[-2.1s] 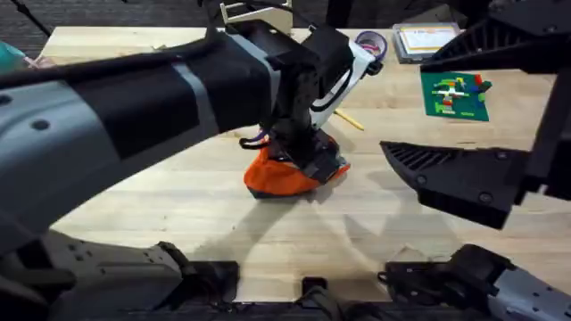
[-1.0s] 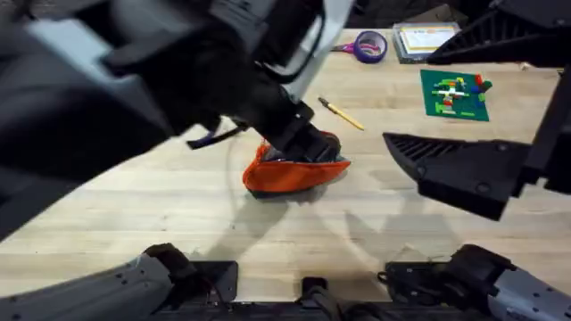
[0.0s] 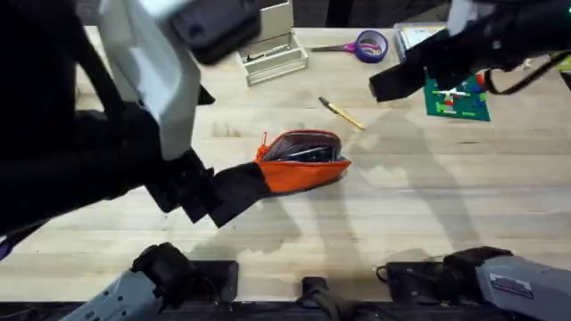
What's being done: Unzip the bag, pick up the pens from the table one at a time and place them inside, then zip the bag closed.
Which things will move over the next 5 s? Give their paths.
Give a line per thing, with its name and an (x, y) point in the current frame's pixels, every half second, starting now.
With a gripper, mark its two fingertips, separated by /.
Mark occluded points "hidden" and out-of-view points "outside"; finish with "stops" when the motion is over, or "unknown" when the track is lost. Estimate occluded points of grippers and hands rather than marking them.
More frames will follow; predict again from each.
yellow pen with black grip: (342, 113) (342, 113) (342, 113) (342, 113) (342, 113) (342, 113) (347, 111) (360, 106) (372, 101) (386, 101) (391, 111)
robot's left gripper: (217, 101)/(260, 158) (223, 104)/(261, 165) (223, 104)/(261, 165) (223, 104)/(261, 165) (223, 104)/(261, 165) (223, 104)/(261, 165) (223, 104)/(261, 165) (223, 104)/(261, 165) (222, 107)/(259, 169) (220, 113)/(256, 173) (220, 113)/(256, 173)
robot's right gripper: (373, 85)/(411, 64) (355, 108)/(381, 84) (346, 115)/(367, 89) (337, 121)/(354, 97) (335, 125)/(352, 102) (339, 124)/(353, 104) (348, 113)/(348, 112) (360, 115)/(360, 115) (381, 106)/(381, 106) (400, 107)/(400, 107) (415, 116)/(415, 116)

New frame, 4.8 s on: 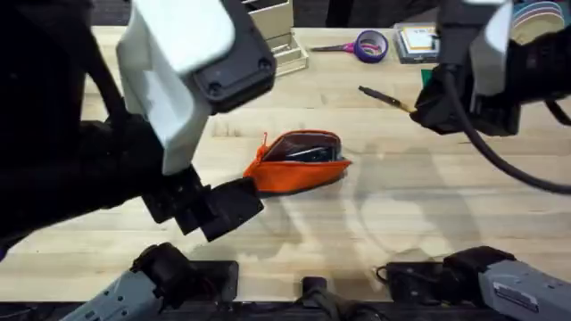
yellow pen with black grip: (395, 103) (386, 121) (376, 139) (354, 152) (320, 156) (312, 156) (304, 156) stops
robot's left gripper: (220, 113)/(256, 173) (220, 113)/(256, 173) (220, 113)/(256, 173) (220, 113)/(256, 173) (220, 113)/(256, 173) (220, 113)/(256, 173) (220, 113)/(256, 173) (219, 112)/(255, 173) (212, 118)/(247, 177) (180, 110)/(222, 170) (169, 119)/(209, 171)
robot's right gripper: (410, 111)/(410, 111) (413, 128)/(413, 128) (390, 152)/(390, 152) (357, 151)/(357, 151) (333, 153)/(333, 153) (314, 155)/(314, 154) (310, 164)/(305, 142) (312, 174)/(303, 133) (312, 174)/(303, 133) (314, 175)/(304, 133) (314, 169)/(305, 125)

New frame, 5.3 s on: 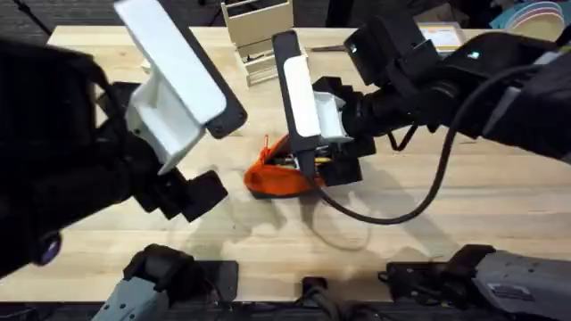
robot's left gripper: (180, 118)/(217, 167) (191, 123)/(222, 167) (214, 119)/(235, 162) (225, 132)/(238, 180) (221, 138)/(233, 185) stops
robot's right gripper: (315, 167)/(306, 121) (316, 165)/(309, 117) (316, 165)/(309, 117) (314, 165)/(310, 117) (286, 160)/(300, 116) (278, 161)/(297, 124) (272, 154)/(295, 121) (264, 128)/(295, 101) (253, 131)/(290, 102) (248, 134)/(285, 107) (241, 139)/(275, 115)

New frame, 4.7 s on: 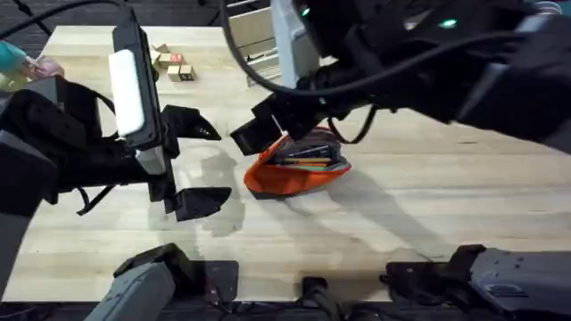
robot's left gripper: (220, 139)/(232, 186) (220, 139)/(232, 186) (220, 139)/(232, 186) (220, 139)/(232, 186) (220, 139)/(232, 186) (220, 139)/(232, 186) (220, 139)/(232, 186) (224, 129)/(236, 176) (233, 125)/(244, 165) (259, 128)/(262, 171) (268, 131)/(269, 169)
robot's right gripper: (243, 135)/(279, 109) (242, 146)/(275, 123) (241, 163)/(271, 141) (246, 162)/(267, 147) (256, 154)/(256, 154) (260, 141)/(260, 141) (262, 133)/(262, 133) stops

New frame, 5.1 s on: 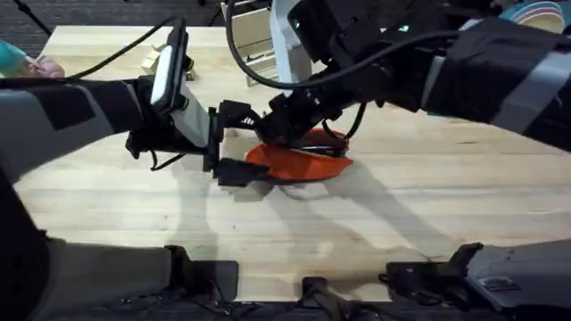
robot's left gripper: (269, 131)/(270, 165) (270, 145)/(270, 148) (270, 146)/(270, 147) (270, 147)/(270, 147) (271, 147)/(271, 147) (271, 147)/(271, 147) (271, 148)/(271, 149) (272, 149)/(272, 149) (270, 149)/(270, 149) (270, 131)/(272, 167) (267, 120)/(268, 163)
robot's right gripper: (261, 131)/(261, 131) (260, 131)/(260, 131) (265, 132)/(265, 132) (296, 129)/(296, 129) (327, 121)/(327, 121) (348, 115)/(348, 115) (358, 129)/(358, 129) (357, 137)/(357, 137) (352, 126)/(383, 127) (363, 111)/(397, 110) (375, 111)/(413, 102)

